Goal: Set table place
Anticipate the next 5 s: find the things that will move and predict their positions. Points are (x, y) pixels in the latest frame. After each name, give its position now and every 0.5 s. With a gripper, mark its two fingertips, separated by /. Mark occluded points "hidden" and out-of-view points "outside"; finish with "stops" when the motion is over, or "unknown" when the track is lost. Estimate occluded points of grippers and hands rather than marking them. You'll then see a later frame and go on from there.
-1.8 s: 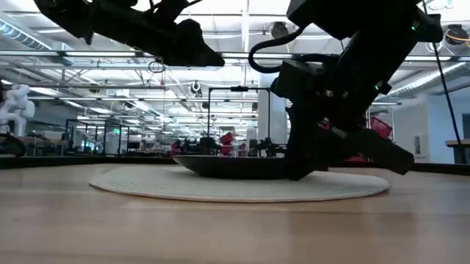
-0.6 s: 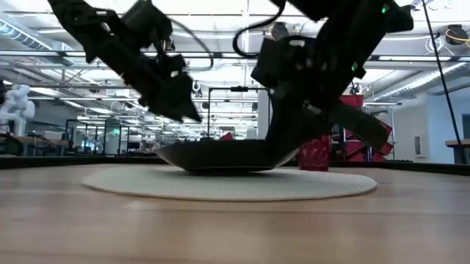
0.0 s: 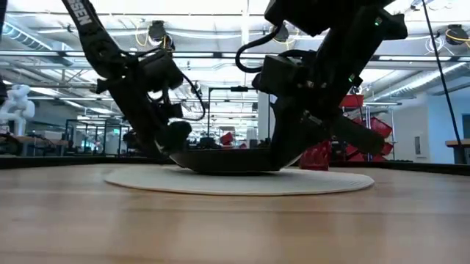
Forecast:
black plate: (236, 160) (229, 158) (215, 146) (206, 140) (203, 155) (202, 164) (202, 163) (214, 166) (253, 167) (261, 167) (262, 167)
round beige woven placemat: (239, 180) (220, 180) (195, 180) (194, 180) (196, 179) (197, 179) (197, 179) (210, 180) (259, 182) (269, 183) (270, 183)
left gripper: (163, 163)/(182, 157) (163, 164)/(184, 159) (177, 165)/(186, 161) (183, 166)/(189, 162) (172, 166)/(188, 161) (170, 159)/(191, 155) (179, 134)/(201, 131) (183, 112)/(206, 107) (183, 112)/(206, 107) (185, 113)/(207, 108) (194, 119)/(208, 113)
right gripper: (272, 159)/(278, 170) (264, 158)/(269, 169) (248, 141)/(254, 153) (234, 130)/(240, 141) (236, 152)/(242, 162) (240, 150)/(246, 163) (262, 137)/(268, 153) (303, 158)/(311, 169) (352, 169)/(359, 177) (376, 148)/(383, 149) (413, 119)/(427, 116)

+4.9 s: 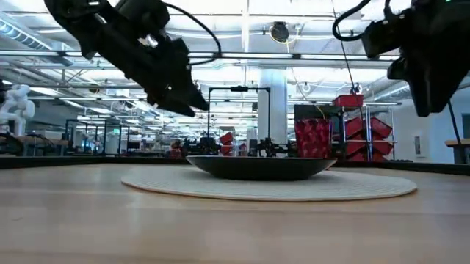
round beige woven placemat: (269, 183) (273, 184) (276, 185) (279, 186) (279, 186) (283, 186) (275, 184) (272, 184) (269, 183) stops
left gripper: (194, 116)/(209, 109) (195, 133)/(206, 127) (195, 151)/(204, 145) (196, 168)/(202, 163) (198, 166)/(205, 162) (206, 167)/(214, 163) (204, 167)/(212, 163) (203, 167)/(211, 163) (210, 157)/(219, 152) (214, 140)/(221, 137) (215, 130)/(219, 128)
right gripper: (422, 116)/(436, 112) (377, 131)/(389, 130) (332, 146)/(342, 148) (287, 161)/(295, 166) (278, 153)/(285, 158) (243, 161)/(250, 165) (242, 161)/(249, 164) (244, 161)/(251, 164) (285, 128)/(291, 131) (314, 120)/(321, 122) (326, 122)/(334, 125)

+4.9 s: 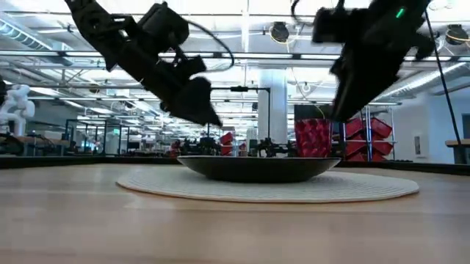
black plate: (259, 168) (260, 168) (261, 167) (262, 167) (261, 167) (260, 167) (260, 167) (261, 167) (262, 167) (265, 167) (271, 167)
left gripper: (217, 126)/(222, 125) (204, 143)/(208, 141) (190, 160)/(195, 158) (179, 174)/(184, 171) (179, 174)/(184, 171) (179, 174)/(184, 171) (180, 174)/(184, 171) (181, 174)/(186, 171) (183, 174)/(187, 171) (185, 170)/(189, 167) (191, 151)/(200, 149)
right gripper: (332, 120)/(340, 122) (302, 133)/(309, 136) (272, 147)/(279, 150) (247, 158)/(254, 161) (247, 159)/(254, 161) (247, 159)/(254, 161) (259, 160)/(267, 162) (280, 161)/(289, 163) (301, 162)/(311, 164) (308, 137)/(315, 139) (336, 112)/(341, 114)

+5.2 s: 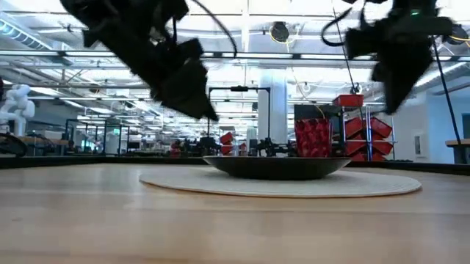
left gripper: (201, 119)/(218, 120) (221, 81)/(241, 74) (211, 150)/(217, 147) (174, 171)/(180, 169) (159, 175)/(166, 173) (181, 140)/(186, 131) (209, 99)/(218, 90) (227, 73)/(242, 67) (226, 76)/(240, 70) (225, 78)/(238, 74) (224, 80)/(237, 74)
right gripper: (386, 112)/(391, 114) (469, 96)/(469, 95) outside outside outside outside outside outside outside outside (405, 128)/(413, 129)

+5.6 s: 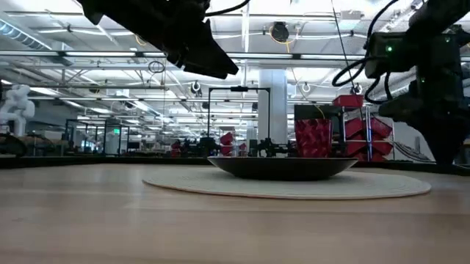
metal spoon: (435, 161) (435, 164) (432, 172) stops
left gripper: (225, 78)/(238, 71) (225, 78)/(238, 71) (225, 78)/(238, 71) (224, 79)/(237, 72) (224, 79)/(237, 72) (225, 80)/(237, 72) (226, 81)/(237, 71) (228, 79)/(238, 71) (229, 76)/(241, 69) (230, 76)/(241, 68) (236, 75)/(239, 63)
right gripper: (441, 166)/(448, 166) (434, 167)/(441, 167) (429, 177)/(437, 177) (436, 177)/(444, 177) (422, 170)/(433, 170) outside outside outside outside outside outside

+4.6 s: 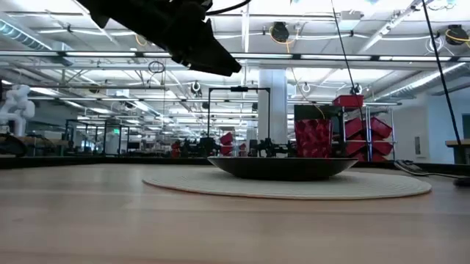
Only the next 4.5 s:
metal fork: (465, 183) (462, 188) (461, 188) (461, 189) (460, 190) hidden hidden hidden (457, 199) (455, 205)
left gripper: (230, 76)/(241, 68) (235, 75)/(239, 63) (235, 77)/(239, 65) (240, 80)/(247, 64) (263, 90)/(274, 74) (329, 92)/(340, 79) (395, 93)/(405, 84) (442, 100)/(459, 95) (426, 131)/(469, 133) (461, 163)/(469, 167)

